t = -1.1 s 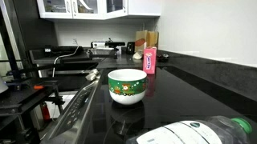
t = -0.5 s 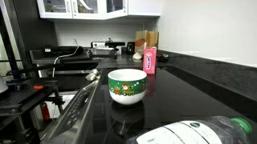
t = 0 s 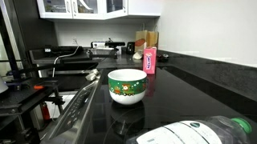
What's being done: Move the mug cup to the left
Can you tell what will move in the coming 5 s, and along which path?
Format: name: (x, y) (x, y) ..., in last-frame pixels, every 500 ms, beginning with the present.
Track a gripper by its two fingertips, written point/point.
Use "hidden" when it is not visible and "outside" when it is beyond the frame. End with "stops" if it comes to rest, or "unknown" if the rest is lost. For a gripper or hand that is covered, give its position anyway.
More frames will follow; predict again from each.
green and white patterned mug: (127, 86) (127, 86) (127, 86) (127, 86) (127, 86) (127, 86) (128, 87) (131, 88) (141, 81) (152, 73) (156, 68)
gripper: outside outside (115, 3)/(125, 7) (121, 40)/(135, 37) (120, 61)/(135, 56) (130, 72)/(145, 65) (137, 81)/(147, 74) (141, 81)/(144, 79) (144, 80)/(145, 79) (156, 67)/(156, 66) (157, 61)/(157, 61)

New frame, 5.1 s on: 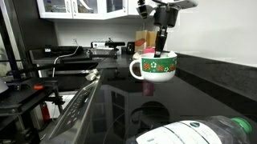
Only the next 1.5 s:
green and white patterned mug: (156, 68) (161, 68) (162, 73) (162, 77)
gripper: (156, 61)/(156, 61) (159, 63)/(159, 62) (160, 67)/(159, 67) (159, 70)/(159, 70)

